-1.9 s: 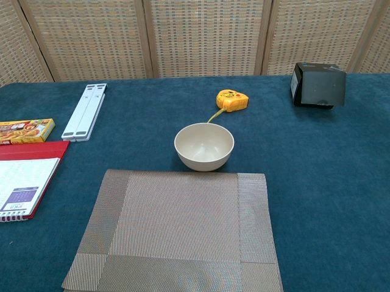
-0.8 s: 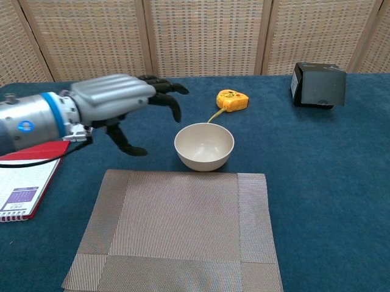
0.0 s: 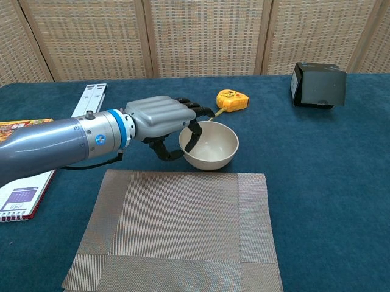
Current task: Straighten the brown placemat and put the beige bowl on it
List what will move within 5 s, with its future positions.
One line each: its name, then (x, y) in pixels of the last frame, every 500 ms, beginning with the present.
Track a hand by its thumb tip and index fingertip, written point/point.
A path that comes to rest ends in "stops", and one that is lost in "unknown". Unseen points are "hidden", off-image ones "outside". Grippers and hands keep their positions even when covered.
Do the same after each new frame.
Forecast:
beige bowl: (208, 145) (167, 103) (125, 94) (117, 100) (120, 103) stops
brown placemat: (180, 234) (180, 234) (180, 234) (180, 234) (180, 234) (180, 234) (180, 234) (180, 234) (180, 234) (185, 233) (188, 232)
left robot hand: (182, 153)/(187, 150) (144, 107)/(148, 102) (108, 97)/(111, 92) (103, 102)/(116, 62) (104, 117)/(134, 71) (55, 228)/(93, 197) (46, 273)/(85, 246) (54, 281)/(92, 255) (62, 284)/(99, 258) (74, 281)/(102, 263) (83, 272)/(103, 264)

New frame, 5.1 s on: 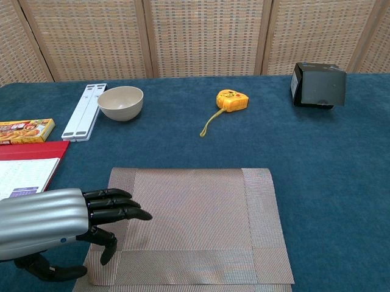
brown placemat: (188, 232) (188, 232) (189, 231) (191, 226) (193, 204) (198, 181) (196, 193) stops
left robot hand: (85, 270)/(103, 263) (83, 274)/(94, 271) (85, 274)/(89, 273) (102, 238)/(105, 237) (149, 110)/(152, 106) (150, 76)/(152, 72) (150, 80)/(161, 23) (107, 67)/(114, 4) (0, 79)/(7, 21) outside outside
right robot hand: outside outside outside outside outside outside outside outside outside (323, 278)/(222, 228) (300, 285)/(201, 244)

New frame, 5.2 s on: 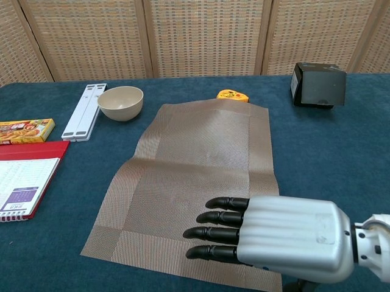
brown placemat: (196, 193) (196, 193) (194, 187) (195, 187) (208, 200) (252, 200) (278, 193) (273, 192) stops
left robot hand: outside outside outside outside outside outside outside (0, 125)/(7, 59) (33, 147)/(67, 79) (98, 181)/(156, 131) (133, 192)/(193, 152)
right robot hand: (284, 290)/(187, 255) (282, 291)/(188, 263) (260, 276)/(185, 251) (247, 259)/(218, 251) (279, 253)/(276, 256) (335, 193)/(331, 193) (369, 116)/(331, 114) (383, 85)/(339, 56) outside outside outside

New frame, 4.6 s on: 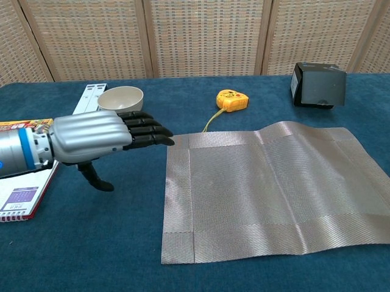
brown placemat: (273, 192) (273, 192) (274, 192) (279, 191) (284, 191) (287, 190) (285, 190) (272, 195) (248, 204) (223, 208) (202, 209)
left robot hand: (113, 188)/(173, 144) (138, 193)/(198, 154) (159, 193)/(215, 163) (174, 187)/(220, 167) (183, 184)/(215, 173) (187, 185)/(207, 180) (188, 183)/(197, 181) (169, 189)/(175, 189) (137, 197)/(145, 199) (110, 197)/(118, 199) (91, 196)/(100, 196)

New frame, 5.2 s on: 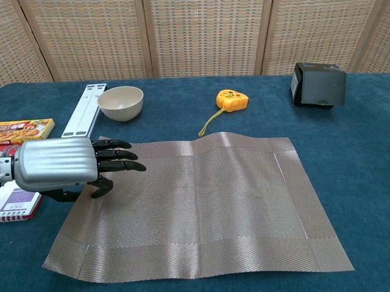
beige bowl: (121, 103) (121, 103) (121, 103) (121, 103) (121, 103) (121, 103) (126, 97) (155, 97) (177, 171) (175, 189) (174, 190)
brown placemat: (196, 209) (190, 210) (186, 211) stops
left robot hand: (84, 195)/(93, 196) (79, 198)/(88, 198) (65, 207)/(96, 200) (68, 141)/(123, 89) (70, 106)/(96, 66) (105, 114)/(118, 97) (113, 114)/(115, 106) (136, 116)/(137, 109) (144, 182)/(148, 179) (139, 197)/(143, 194) (124, 182)/(182, 144)

